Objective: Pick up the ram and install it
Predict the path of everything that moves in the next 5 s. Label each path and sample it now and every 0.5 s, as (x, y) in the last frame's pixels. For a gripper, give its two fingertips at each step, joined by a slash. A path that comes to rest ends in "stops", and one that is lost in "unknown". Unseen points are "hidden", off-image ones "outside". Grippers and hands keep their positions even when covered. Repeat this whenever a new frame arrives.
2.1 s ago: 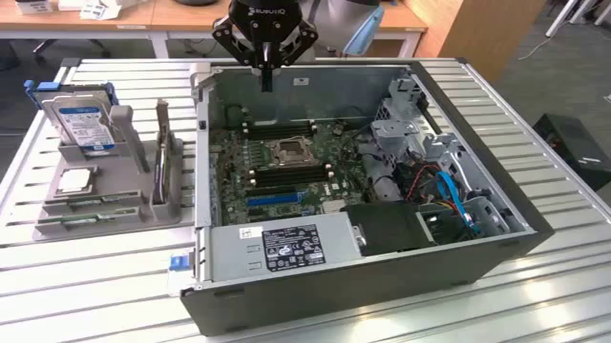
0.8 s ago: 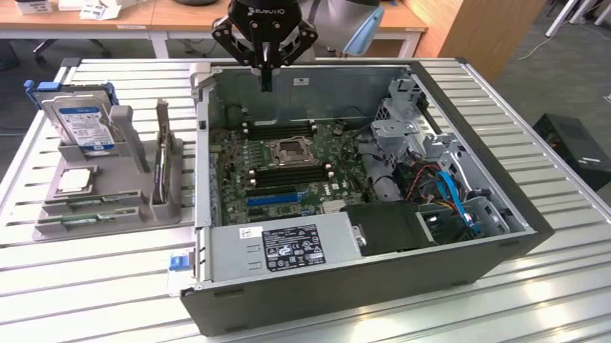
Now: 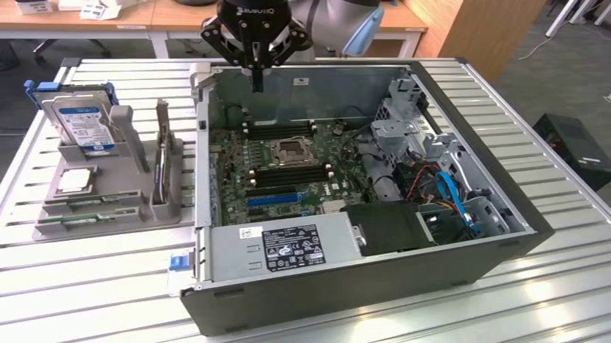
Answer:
black Robotiq gripper: (256, 91)/(262, 91) (242, 92)/(248, 92) (229, 92)/(235, 92) (215, 93)/(221, 93) (201, 94)/(207, 94) (188, 94)/(194, 94) (177, 94)/(183, 94) (167, 95)/(174, 95) (158, 95)/(164, 95) (148, 96)/(155, 96) (138, 96)/(146, 96)

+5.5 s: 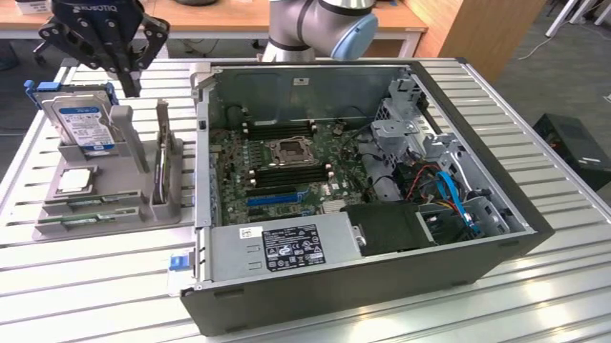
black Robotiq gripper: (129, 96)/(136, 96) (117, 97)/(125, 97) (106, 98)/(113, 98) (95, 98)/(102, 98) (84, 99)/(91, 99) (73, 99)/(81, 99) (64, 100)/(72, 99) (56, 100)/(65, 100) (51, 100)/(59, 100) stops

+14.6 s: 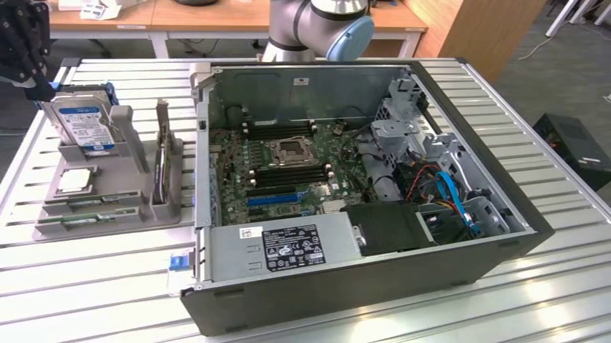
black Robotiq gripper: (40, 100)/(46, 96) (40, 101)/(45, 96) (39, 101)/(45, 96) (39, 101)/(45, 96) (39, 101)/(45, 96) (39, 102)/(45, 96) (38, 104)/(46, 95) (38, 107)/(47, 95) (37, 109)/(48, 94) (40, 115)/(51, 99) (43, 121)/(54, 105)

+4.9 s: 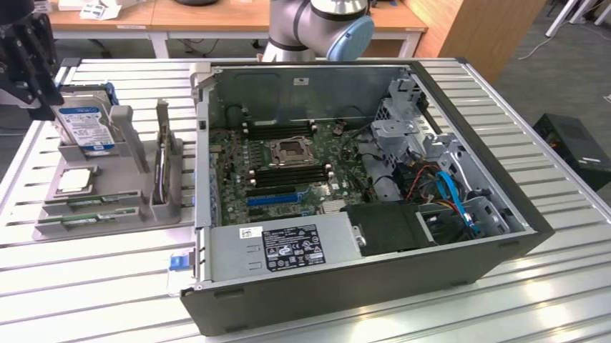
black Robotiq gripper: (43, 120)/(53, 104) (46, 126)/(56, 110) (49, 133)/(59, 116) (52, 139)/(61, 122) (56, 145)/(64, 129) (58, 151)/(67, 134) (61, 156)/(69, 140) (64, 162)/(72, 146) (68, 167)/(74, 151) (70, 171)/(77, 155) (73, 176)/(79, 159)

